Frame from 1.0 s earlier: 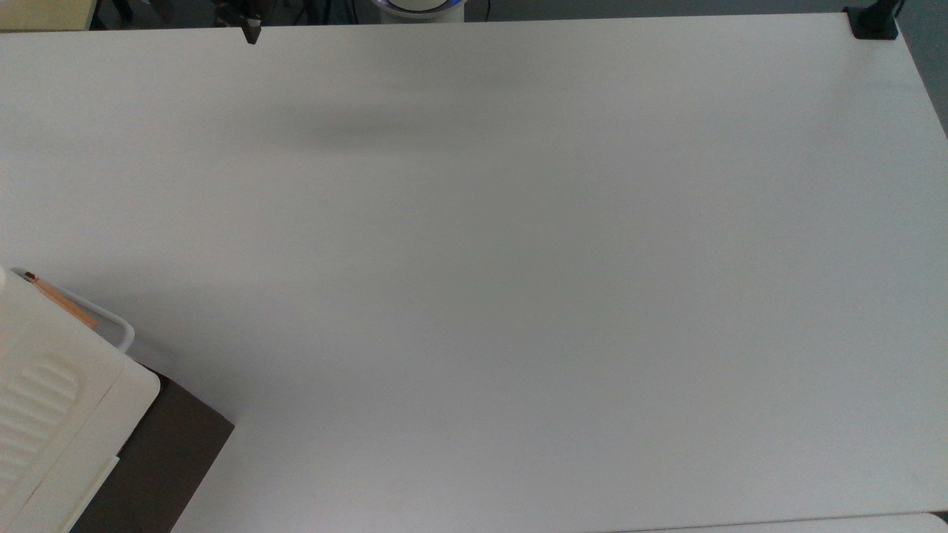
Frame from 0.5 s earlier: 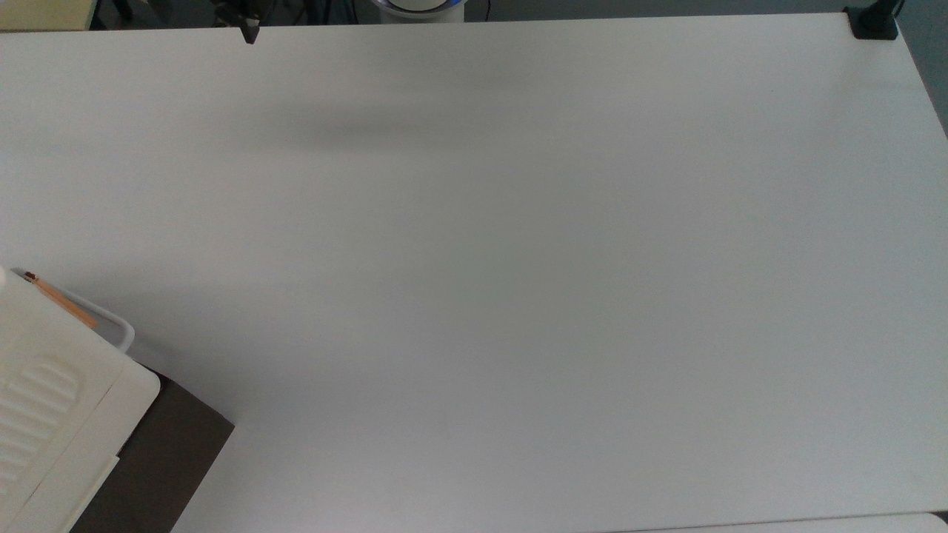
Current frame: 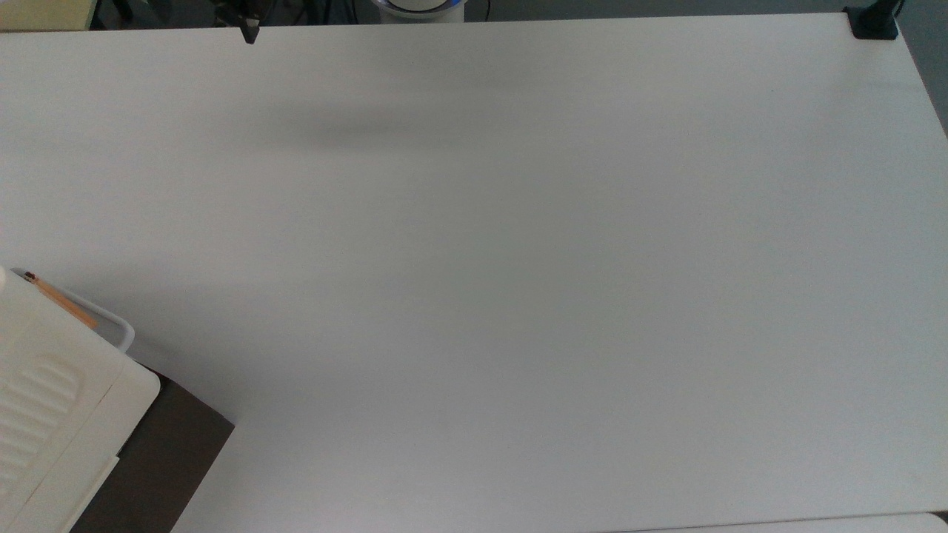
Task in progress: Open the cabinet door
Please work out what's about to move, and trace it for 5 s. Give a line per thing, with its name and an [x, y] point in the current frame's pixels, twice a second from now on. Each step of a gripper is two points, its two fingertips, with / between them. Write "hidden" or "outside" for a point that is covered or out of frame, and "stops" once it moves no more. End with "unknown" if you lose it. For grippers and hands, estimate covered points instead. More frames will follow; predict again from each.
cream cabinet door with copper handle: [27, 284] [27, 284] [27, 284] [27, 284] [27, 284] [27, 284] [27, 284] [29, 283] [38, 253] [47, 196] [50, 152]
gripper: [175, 19]/[253, 38] [181, 27]/[259, 46] [152, 78]/[233, 98] [102, 198]/[187, 225] [66, 266]/[149, 296] [21, 274]/[92, 302] [29, 297]/[67, 312] [50, 304]/[64, 310] [80, 264]/[93, 269] [141, 163]/[182, 180] [187, 68]/[258, 93]

